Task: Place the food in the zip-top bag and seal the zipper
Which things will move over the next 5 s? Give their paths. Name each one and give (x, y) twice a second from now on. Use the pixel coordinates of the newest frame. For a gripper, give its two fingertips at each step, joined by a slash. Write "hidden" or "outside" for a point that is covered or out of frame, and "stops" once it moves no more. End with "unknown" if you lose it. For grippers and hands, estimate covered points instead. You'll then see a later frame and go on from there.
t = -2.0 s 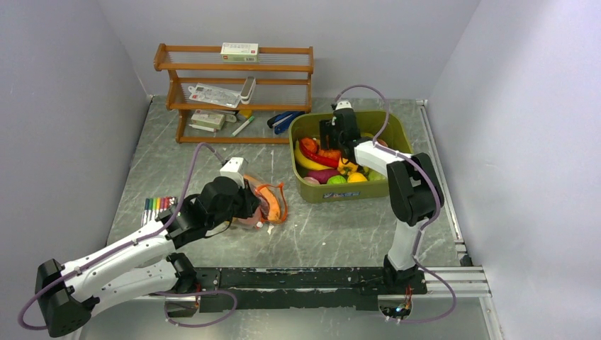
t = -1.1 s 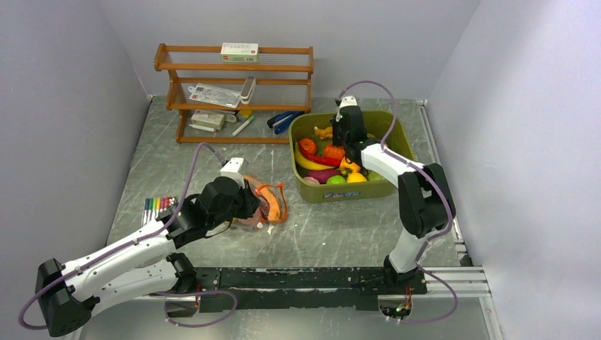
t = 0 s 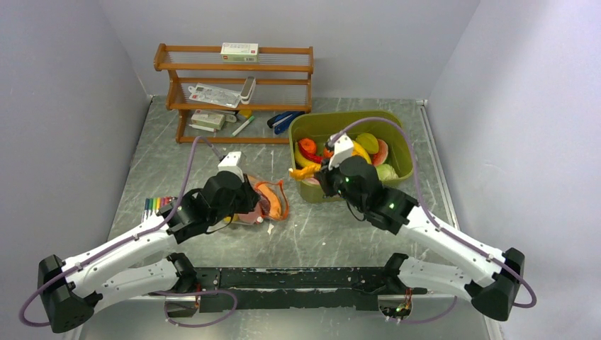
knobbly orange-brown food piece: (305, 172) (281, 204) hidden hidden hidden hidden hidden hidden hidden hidden hidden
yellow bell pepper: (230, 216) (233, 215) (233, 217) (237, 218) (241, 218) (245, 219) (249, 220) (254, 221) (258, 222) (262, 223) (267, 223)
robot's left gripper: (258, 195)/(259, 195) (257, 194)/(258, 194) (254, 191)/(256, 191) (254, 194)/(256, 194) (257, 194)/(258, 194) (258, 193)/(259, 193) (257, 193)/(259, 193) (257, 192)/(258, 192) (236, 177)/(251, 174) (211, 168)/(227, 165) (221, 185)/(239, 183)
robot's right gripper: (317, 173)/(318, 172) (295, 202)/(297, 201) (264, 195)/(270, 192) (266, 200)/(281, 196) (266, 222)/(278, 220) (258, 219)/(269, 218) (254, 211)/(260, 211) (261, 206)/(263, 206) (262, 203)/(264, 201) (256, 185)/(257, 182) (278, 196)/(279, 194)

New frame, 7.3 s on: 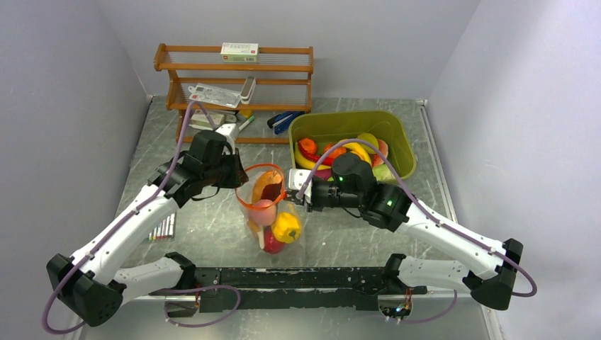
clear zip-top bag with orange zipper: (269, 209) (251, 199) (246, 195) (249, 193) (248, 187) (248, 191) (249, 194) (251, 197) (253, 201) (254, 204) (256, 207)
knobbly orange-brown food piece: (255, 226) (229, 208) (221, 200) (225, 199) (223, 194) hidden hidden hidden hidden hidden hidden
yellow bell pepper: (286, 227) (270, 217) (266, 208) (270, 199) (268, 197) (267, 204) (268, 208) (269, 211) (270, 215) (272, 219) (273, 223)
pink peach: (263, 212) (248, 212) (244, 210) (246, 206) (244, 198) (242, 204) (243, 206) (243, 208) (244, 210) stops
red apple: (272, 241) (251, 227) (243, 217) (245, 210) (242, 203) (242, 209) (244, 212) (246, 215) (248, 218) (249, 222) (251, 225)
long orange food slice: (266, 187) (244, 183) (243, 186) (252, 191) (251, 181) (251, 186) (252, 188) (254, 190) (255, 192) (257, 194) (258, 195)
robot's left gripper: (245, 178)/(247, 178) (213, 150)/(216, 150) (208, 144)/(210, 144) (218, 158)/(220, 157) (216, 155)/(218, 154) (210, 155)/(224, 157) (231, 172)/(243, 198) (256, 189)/(257, 202) (256, 193)/(256, 195) (255, 192)/(255, 194) (238, 171)/(244, 198)
robot's right gripper: (284, 197)/(284, 194) (282, 189)/(282, 186) (282, 181)/(283, 179) (287, 189)/(288, 186) (287, 184)/(288, 182) (282, 192)/(282, 189) (278, 193)/(278, 190) (278, 187)/(278, 184) (286, 185)/(286, 183) (287, 190)/(287, 188) (270, 188)/(270, 186)

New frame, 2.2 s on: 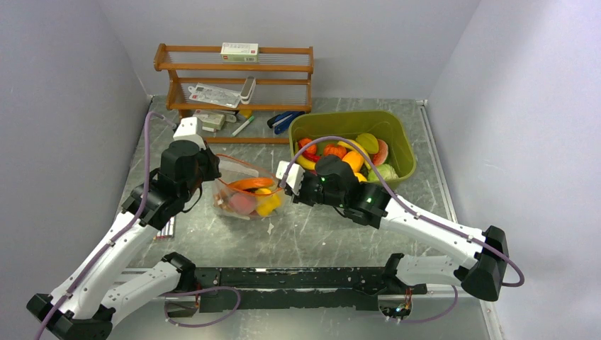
clear zip-top bag with orange zipper: (247, 189) (249, 192) (250, 195) (252, 199) (253, 202) (255, 205) (256, 209) (258, 212) (259, 215) (261, 219) (263, 219)
yellow bell pepper: (267, 202) (268, 206) (269, 209) (270, 213) (271, 217) (272, 221) (273, 224) (274, 228) (275, 232) (276, 235) (279, 236)
pink peach: (242, 203) (243, 205) (243, 207) (243, 208) (244, 210) (244, 212) (245, 214) (245, 216) (245, 218) stops
red apple: (241, 207) (243, 210) (245, 213) (247, 217) (248, 220) (250, 223) (252, 227) (254, 230) (255, 233) (257, 237) (260, 239)
long orange food slice: (250, 185) (251, 187) (253, 189) (254, 191) (256, 192) (258, 194) (259, 196) (261, 198) (262, 200) (264, 202) (267, 203)
robot's left gripper: (215, 158)/(218, 158) (208, 155)/(225, 165) (247, 176)/(254, 211) (257, 194)/(258, 196) (256, 192)/(256, 194) (245, 176)/(246, 181) (246, 179)/(249, 209) (253, 180)/(255, 212) (253, 161)/(256, 195) (265, 177)/(263, 191) (257, 192)/(257, 194)
robot's right gripper: (286, 188)/(286, 185) (280, 190)/(280, 188) (276, 189)/(276, 186) (281, 188)/(281, 185) (286, 182)/(286, 179) (278, 188)/(278, 186) (274, 192)/(273, 190) (284, 202)/(283, 201) (281, 206)/(280, 204) (281, 208)/(280, 207) (293, 207)/(293, 205)

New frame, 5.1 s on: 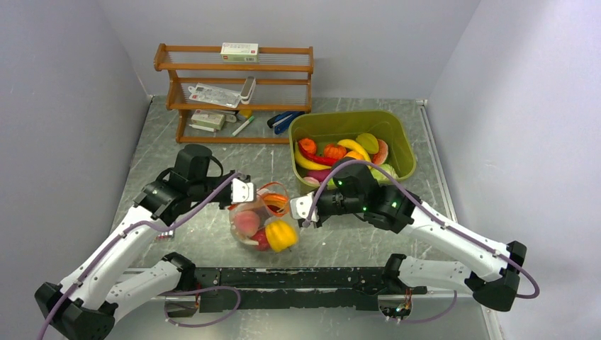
long orange food slice: (269, 203) (269, 204) (269, 204) (269, 205) (269, 206) (269, 206) (269, 207) (269, 208) (269, 208) (264, 206) (256, 205)
robot's left gripper: (256, 192)/(256, 194) (244, 176)/(248, 202) (247, 189)/(248, 209) (245, 204)/(245, 205) (245, 203)/(246, 205) (245, 203)/(245, 205) (244, 203)/(244, 205) (243, 203)/(243, 205) (242, 200)/(243, 207) (241, 173)/(248, 203) (263, 177)/(265, 198)
robot's right gripper: (293, 204)/(292, 202) (287, 202)/(287, 201) (287, 204)/(286, 202) (294, 209)/(294, 193) (299, 206)/(308, 183) (294, 206)/(300, 190) (294, 206)/(295, 203) (293, 210)/(295, 204) (295, 210)/(295, 209) (285, 204)/(285, 203) (269, 201)/(269, 200)

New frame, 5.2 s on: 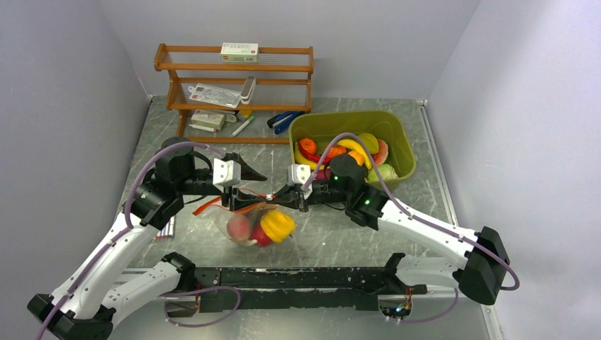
pink peach: (239, 227) (239, 227) (239, 227) (239, 226) (239, 228) (239, 228) (240, 229) (240, 230) (240, 229) (245, 232) (252, 234)
red apple: (261, 236) (261, 236) (261, 236) (261, 236) (262, 233) (263, 232) (263, 232) (262, 234) (262, 232) (267, 234) (274, 236)
robot's left gripper: (267, 180)/(267, 199) (269, 186)/(268, 201) (270, 187)/(269, 200) (270, 193)/(270, 198) (267, 195)/(267, 198) (264, 195)/(264, 198) (260, 197)/(260, 199) (261, 199)/(261, 201) (260, 199)/(260, 201) (257, 198)/(257, 201) (253, 200)/(254, 203)
robot's right gripper: (266, 202)/(266, 200) (265, 200)/(265, 199) (265, 199)/(265, 198) (265, 199)/(265, 198) (267, 200)/(267, 198) (269, 199)/(269, 198) (270, 199)/(270, 198) (267, 203)/(268, 197) (265, 198)/(265, 197) (276, 197)/(277, 196) (287, 194)/(287, 193)

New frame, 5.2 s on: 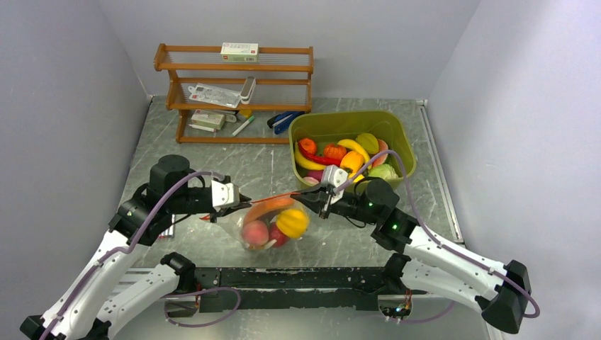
clear zip-top bag with orange zipper: (266, 221) (256, 226) (255, 226) (255, 226) (262, 224) (271, 222) (271, 223) (262, 224) (252, 232) (249, 225) (254, 202)
knobbly orange-brown food piece: hidden (230, 243) (230, 243) (231, 243) (241, 237) (252, 236) (253, 239) (240, 239) (229, 249) (227, 248) (233, 232)
yellow bell pepper: (292, 223) (277, 235) (277, 235) (279, 233) (289, 228) (300, 225) (301, 227) (290, 225) (280, 237) (272, 231) (274, 213)
pink peach: (255, 234) (239, 235) (239, 235) (240, 235) (251, 231) (263, 229) (265, 233) (254, 233) (243, 243) (236, 234) (240, 214)
red apple: (277, 236) (258, 242) (258, 242) (260, 242) (271, 236) (282, 235) (283, 238) (271, 237) (261, 249) (254, 246) (259, 228)
long orange food slice: (268, 208) (257, 213) (257, 213) (259, 214) (265, 211) (273, 210) (274, 212) (264, 212) (259, 219) (254, 210) (260, 187)
robot's left gripper: (251, 201)/(251, 204) (252, 203)/(252, 205) (253, 203)/(253, 205) (253, 201)/(253, 204) (249, 201)/(249, 204) (242, 203)/(242, 206) (229, 207)/(230, 209) (219, 209)/(220, 212) (206, 212)/(207, 215) (206, 206)/(208, 208) (206, 185)/(208, 186)
robot's right gripper: (291, 194)/(291, 193) (283, 207)/(286, 192) (262, 211)/(263, 197) (259, 202)/(260, 201) (271, 200)/(271, 199) (281, 197)/(281, 196) (286, 198)/(286, 196) (281, 200)/(281, 199) (280, 205)/(280, 204) (268, 189)/(268, 188) (260, 161)/(261, 160)

